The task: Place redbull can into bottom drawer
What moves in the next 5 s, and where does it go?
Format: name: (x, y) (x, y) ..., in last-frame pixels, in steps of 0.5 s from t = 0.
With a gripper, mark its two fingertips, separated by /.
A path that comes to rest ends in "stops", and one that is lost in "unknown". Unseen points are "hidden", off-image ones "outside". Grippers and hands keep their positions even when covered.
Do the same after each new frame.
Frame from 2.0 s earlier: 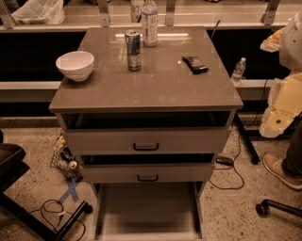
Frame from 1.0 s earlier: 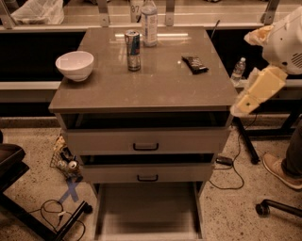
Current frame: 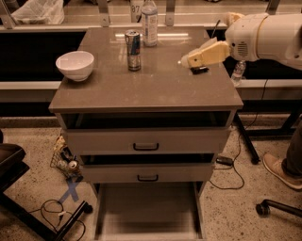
Red Bull can: (134, 50) (134, 50) (134, 50) (134, 50) (134, 50) (134, 50) (134, 50) (133, 51) (132, 51) (132, 48) (135, 39)
robot gripper with yellow fingers: (183, 62)/(227, 16) (178, 56)/(222, 14) (167, 51)/(211, 15) (152, 47)/(195, 19) (138, 42)/(180, 22) (126, 44)/(165, 24) (114, 47)/(151, 26) (116, 45)/(146, 29) (117, 43)/(140, 32) (119, 38)/(138, 31) (121, 30)/(142, 21)

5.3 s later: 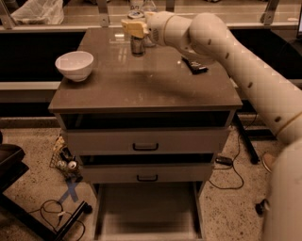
Red Bull can: (137, 33) (145, 33) (149, 53) (167, 102) (180, 134) (187, 153) (186, 157) (175, 175) (166, 187) (157, 196) (149, 200)
robot gripper with yellow fingers: (122, 24)/(144, 15) (128, 22)/(155, 12) (130, 40)/(159, 30) (149, 93)/(176, 80) (164, 127)/(184, 115) (173, 148)/(187, 135) (172, 152)/(186, 139) (163, 172)/(175, 159) (155, 187)/(165, 173) (147, 198)/(156, 184) (140, 203)/(147, 189)

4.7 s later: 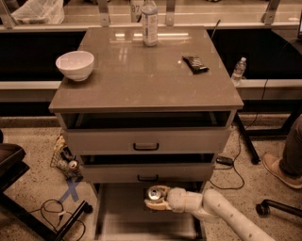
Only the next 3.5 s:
Red Bull can: (154, 199) (147, 200) (140, 202) (134, 204) (130, 209) (128, 211) stops
robot gripper with yellow fingers: (145, 202)/(152, 188) (138, 204)/(144, 190) (131, 206)/(135, 193) (125, 209)/(128, 196) (122, 214)/(126, 201) (120, 217)/(124, 204) (119, 217)/(123, 204) (118, 216)/(120, 203)

